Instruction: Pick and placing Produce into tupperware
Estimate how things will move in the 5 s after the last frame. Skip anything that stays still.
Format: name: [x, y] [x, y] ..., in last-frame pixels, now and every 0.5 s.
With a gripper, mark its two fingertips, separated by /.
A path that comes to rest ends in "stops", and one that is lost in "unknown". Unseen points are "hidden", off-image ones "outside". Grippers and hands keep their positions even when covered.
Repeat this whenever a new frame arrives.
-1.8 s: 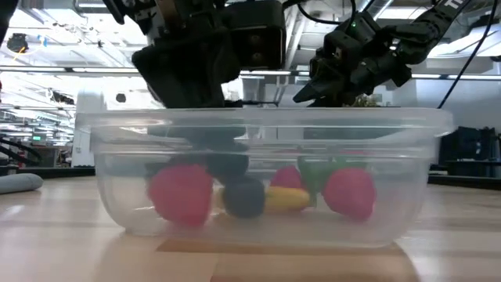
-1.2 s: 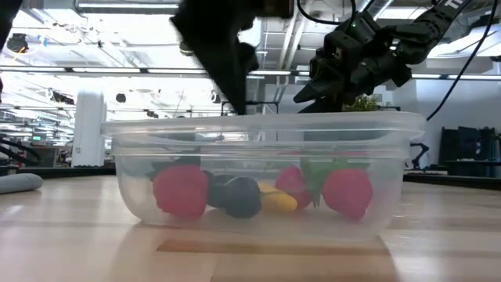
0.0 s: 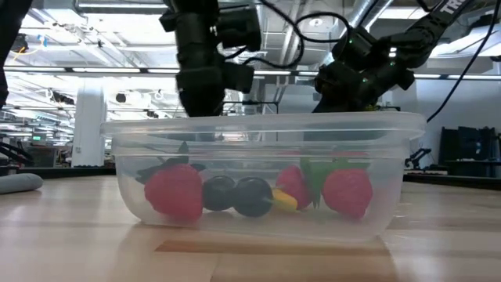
dark blueberry: [219, 193] [219, 193] [219, 193] [219, 193] [219, 193] [219, 193] [219, 193] [219, 193] [222, 193] [227, 194] [232, 195]
dark blueberry: [252, 197] [250, 197] [249, 197] [248, 197] [248, 197] [248, 197] [247, 197] [247, 197] [252, 198] [259, 199] [266, 200]
red strawberry with green stem: hidden hidden hidden hidden hidden hidden hidden [261, 34] [254, 63] [242, 111] [231, 158]
robot's left gripper: [213, 150]/[212, 150] [207, 153]/[207, 151] [202, 163]/[202, 159] [209, 166]/[208, 165] [210, 182]/[210, 181] [207, 188]/[207, 186] [204, 183]/[205, 181] [245, 101]/[245, 90] [270, 12]/outside [274, 68]/[268, 51] [242, 179]/[231, 174]
robot's right gripper: [304, 128]/[306, 139] [297, 121]/[300, 132] [297, 120]/[300, 131] stops

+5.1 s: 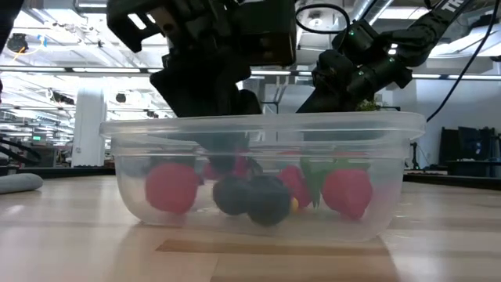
red strawberry with dark leaves: [171, 184] [160, 186] stops
dark blueberry: [267, 201] [285, 202] [275, 201] stops
yellow toy vegetable: [272, 199] [268, 196] [261, 194] stops
red strawberry with green stem: [229, 168] [216, 183] [209, 183] stops
robot's left gripper: [243, 177]/[233, 171] [230, 181]/[216, 172] [245, 140]/[228, 125] [247, 68]/[247, 59] [200, 86]/[212, 86] [178, 125]/[192, 125] [166, 144]/[181, 146] [156, 157]/[173, 159] [163, 164]/[181, 164] [160, 165]/[177, 166] [160, 180]/[175, 182]

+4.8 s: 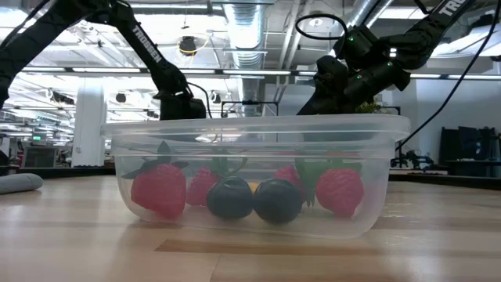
red strawberry with green stem: [209, 183] [209, 183] [209, 183] [209, 183] [209, 183] [209, 183] [209, 183] [209, 183] [209, 183] [209, 183] [189, 185]
pink toy fruit: hidden hidden hidden hidden hidden hidden [218, 73] hidden hidden [250, 79] [231, 166]
robot's left gripper: [159, 179]/[175, 181] [159, 180]/[173, 181] [161, 180]/[175, 181] [160, 180]/[175, 181] [165, 180]/[173, 181] [181, 165]/[189, 165] [221, 83]/[225, 77] outside outside [261, 95]/[256, 80] [236, 190]/[230, 185]
robot's right gripper: [296, 118]/[300, 132] [296, 118]/[300, 132] [296, 118]/[300, 132] [296, 118]/[300, 132] [296, 119]/[300, 132] [296, 119]/[300, 132] [296, 119]/[300, 132] [295, 117]/[299, 131] [293, 112]/[298, 129] [294, 109]/[298, 127] [294, 108]/[298, 127]

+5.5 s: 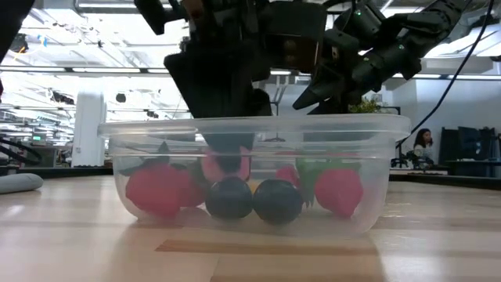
pink toy fruit: [225, 165] [227, 175] [220, 179] stops
robot's left gripper: [244, 181]/[234, 173] [269, 100]/[260, 79] outside outside [163, 45]/[174, 38] [140, 93]/[153, 86] [134, 112]/[147, 105] [129, 112]/[143, 106] [119, 109]/[133, 103] [110, 101]/[125, 95] [107, 101]/[123, 95]
robot's right gripper: [294, 108]/[298, 127] [294, 108]/[298, 127] [302, 39]/[301, 60] [350, 7]/[345, 24] [359, 30]/[351, 46] [371, 43]/[362, 59] [370, 50]/[361, 65] [370, 51]/[361, 66] [377, 55]/[370, 71] [390, 50]/[382, 64] [386, 64]/[381, 76]

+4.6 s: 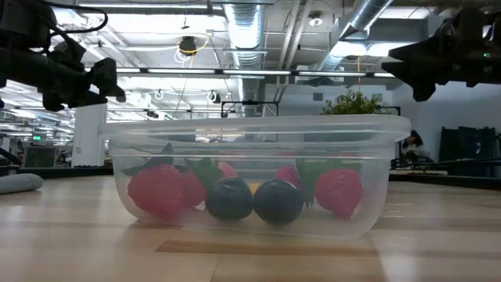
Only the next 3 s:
robot's right gripper: [388, 53]/[382, 67] [386, 67]/[381, 79] [386, 71]/[381, 83] stops

